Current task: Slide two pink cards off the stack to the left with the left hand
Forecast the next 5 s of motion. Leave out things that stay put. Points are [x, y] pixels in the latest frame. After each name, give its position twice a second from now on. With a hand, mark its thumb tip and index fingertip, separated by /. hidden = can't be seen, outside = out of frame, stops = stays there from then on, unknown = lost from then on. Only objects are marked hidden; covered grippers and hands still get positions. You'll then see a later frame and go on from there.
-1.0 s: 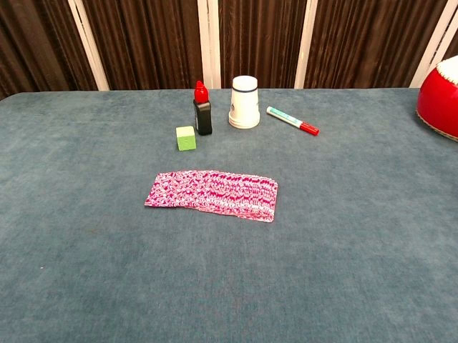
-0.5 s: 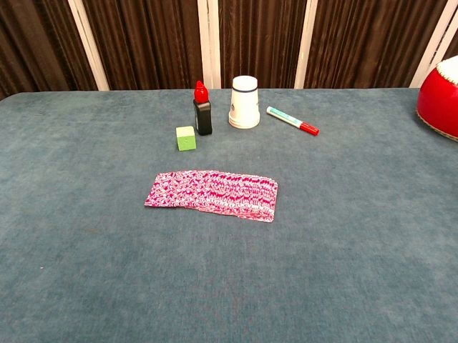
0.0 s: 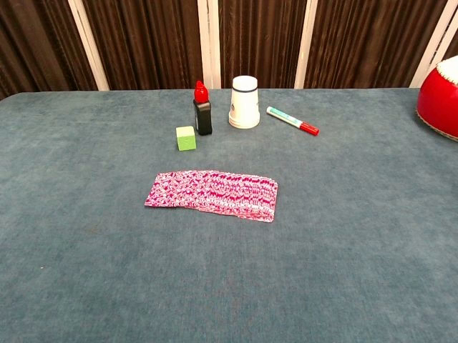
pink patterned card: [166, 189] [166, 189] [166, 189] [166, 189] [166, 189] [161, 190] [126, 191] [85, 192] [72, 192] stops
robot hand with orange fingertip: outside outside [6, 139]/[59, 123] [73, 170]/[120, 154] [115, 193]/[156, 178] [120, 203]/[157, 187] [82, 207]/[122, 189] [38, 207]/[82, 187] [34, 192]/[81, 171] [77, 182]/[123, 162] [123, 191]/[164, 175]

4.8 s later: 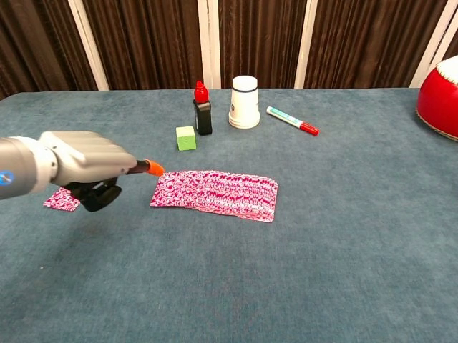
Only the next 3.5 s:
pink patterned card: [170, 189] [170, 189] [170, 188] [162, 179] [139, 165] [131, 157] stops
robot hand with orange fingertip: [119, 189]/[162, 172] [128, 195]/[167, 179] [134, 199]/[170, 184] [127, 194]/[162, 178] [109, 173]/[139, 159] [108, 149]/[134, 137] [112, 117]/[140, 104] [12, 143]/[67, 90]

